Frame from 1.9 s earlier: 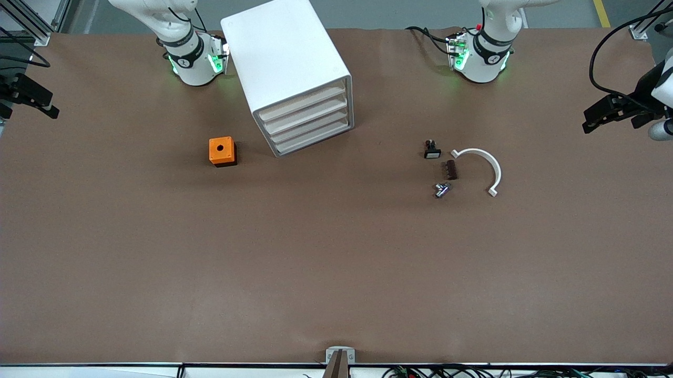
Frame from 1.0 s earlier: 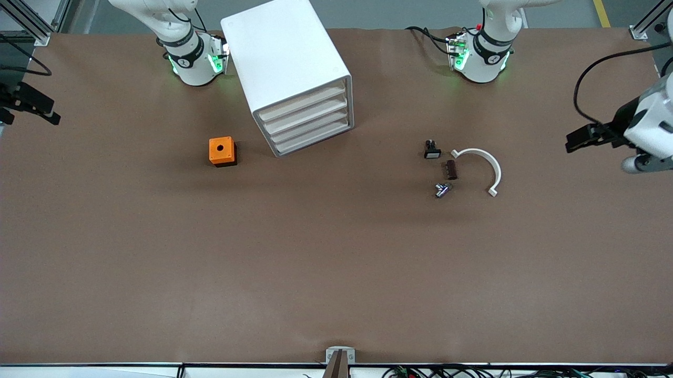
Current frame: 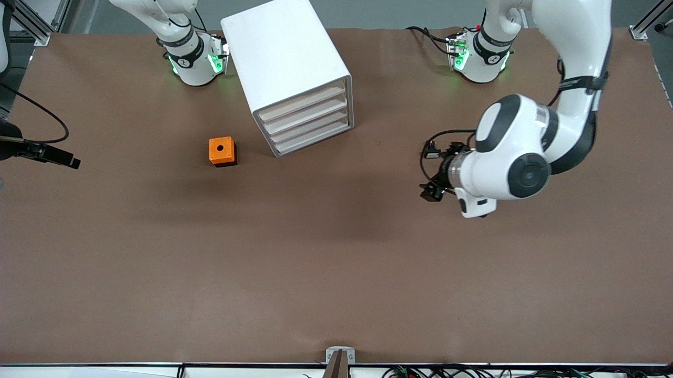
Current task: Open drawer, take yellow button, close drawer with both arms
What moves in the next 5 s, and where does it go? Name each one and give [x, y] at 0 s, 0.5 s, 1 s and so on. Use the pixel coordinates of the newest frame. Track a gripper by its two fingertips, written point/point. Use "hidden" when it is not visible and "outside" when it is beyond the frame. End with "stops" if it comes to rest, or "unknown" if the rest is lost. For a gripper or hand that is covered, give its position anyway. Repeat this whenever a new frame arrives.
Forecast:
white drawer: [302, 98] [302, 98] [302, 98] [302, 98] [302, 98] [303, 100] [304, 103] [307, 110] [311, 119] stops
yellow button with black body: hidden hidden hidden hidden hidden hidden hidden [325, 104] [336, 121] [331, 127] [326, 131]
robot's left gripper: [424, 185]/[441, 156] [359, 156]/[364, 125] [335, 146]/[331, 118] [324, 124]/[320, 105] [320, 109]/[317, 95] [316, 102]/[314, 95] [315, 100]/[314, 97] [331, 124]/[330, 120] [345, 144]/[345, 141] [362, 163]/[361, 147] [388, 183]/[388, 156]
robot's right gripper: [41, 158]/[76, 164] [83, 154]/[115, 168] [127, 148]/[156, 168] [154, 144]/[182, 166] [175, 141]/[201, 165] [182, 142]/[208, 165] [184, 142]/[209, 166] [197, 141]/[223, 164] [248, 133]/[271, 157] [291, 119]/[314, 143] [311, 116]/[332, 139]

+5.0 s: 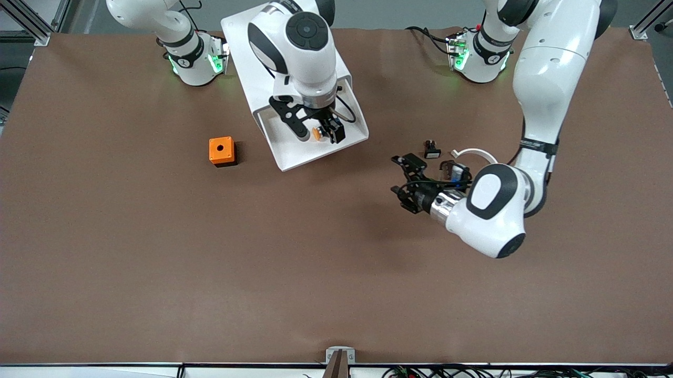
white drawer: [311, 121] [311, 121] [311, 121] [311, 121] [311, 121] [311, 121] [311, 121] [311, 121] [311, 120] [308, 112] [305, 104]
yellow button with black body: [326, 131] [334, 130] [333, 132] [296, 150] [212, 189] [130, 226] [120, 229] [125, 235] stops
robot's left gripper: [393, 185]/[393, 158] [456, 211]/[459, 181] [484, 221]/[497, 189] [498, 215]/[524, 191] [518, 203]/[549, 181] [465, 210]/[496, 195] [395, 190]/[427, 182] [352, 182]/[381, 171] [324, 163]/[353, 153] [308, 143]/[336, 133] [298, 126]/[325, 115]
robot's right gripper: [313, 117]/[333, 140] [322, 120]/[341, 141] [329, 125]/[338, 135] [292, 142]/[304, 150] [189, 189]/[204, 194] [128, 219]/[142, 221] [118, 225]/[131, 225] [118, 230]/[133, 230] [106, 230]/[134, 229] [79, 210]/[112, 212] [55, 175]/[92, 178]

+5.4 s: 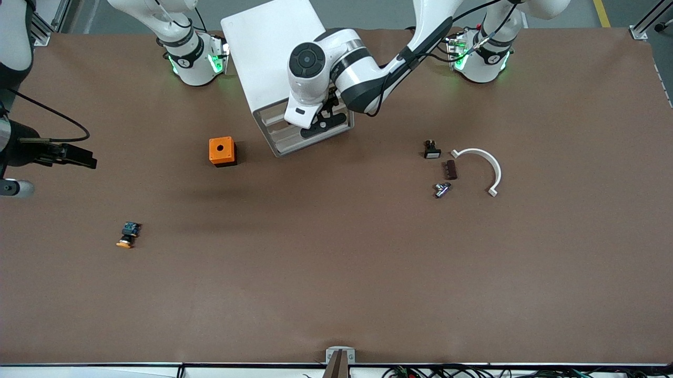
robot's left gripper: [298, 120]/[325, 109] [306, 124]/[333, 112] [303, 115]/[329, 102] [314, 127]/[340, 111] [377, 183]/[403, 162] [447, 207]/[475, 186] [529, 201]/[564, 185] [565, 176]/[608, 166] [560, 131]/[604, 126] [563, 114]/[608, 109] [565, 110]/[610, 106]
robot's right gripper: [53, 162]/[94, 164] [18, 151]/[60, 155] [4, 125]/[48, 130] [11, 115]/[55, 120] [6, 116]/[50, 119] [4, 121]/[47, 122] [7, 121]/[50, 122] [11, 121]/[54, 122] [9, 121]/[52, 122] [6, 122]/[51, 122] outside/[43, 122]

